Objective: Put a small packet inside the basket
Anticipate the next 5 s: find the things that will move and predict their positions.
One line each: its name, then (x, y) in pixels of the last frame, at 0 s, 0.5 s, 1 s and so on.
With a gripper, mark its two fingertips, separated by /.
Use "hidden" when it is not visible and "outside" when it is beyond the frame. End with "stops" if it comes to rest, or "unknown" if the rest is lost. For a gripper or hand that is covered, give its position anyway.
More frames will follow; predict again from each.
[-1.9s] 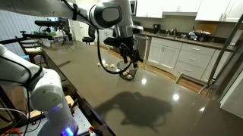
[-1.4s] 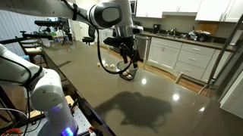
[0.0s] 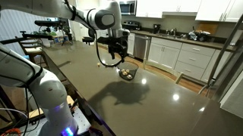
gripper: (123, 62)/(114, 59) (115, 59)/(106, 58) (107, 58)/(97, 57) (105, 63)/(95, 62) (105, 62)/(95, 61) (108, 60)/(99, 60) (113, 62)/(104, 62) (115, 61)/(107, 61) (116, 61)/(107, 61) (116, 62)/(108, 62) (117, 64)/(109, 64)

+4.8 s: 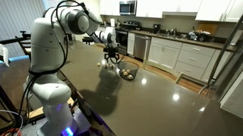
small pale packet: (112, 66) (112, 66) (112, 66) (112, 66) (112, 66) (112, 66) (113, 65) (113, 63) (116, 60) (119, 58) (123, 65)
gripper: (116, 63)/(108, 63) (117, 65)/(109, 64) (116, 66)/(110, 66) (116, 66)/(110, 65) (116, 65)/(109, 65) (114, 66)/(111, 66) (113, 65)/(112, 65) (114, 62)/(112, 62) (117, 59)/(115, 59) (120, 56)/(119, 56) (125, 55)/(124, 55)

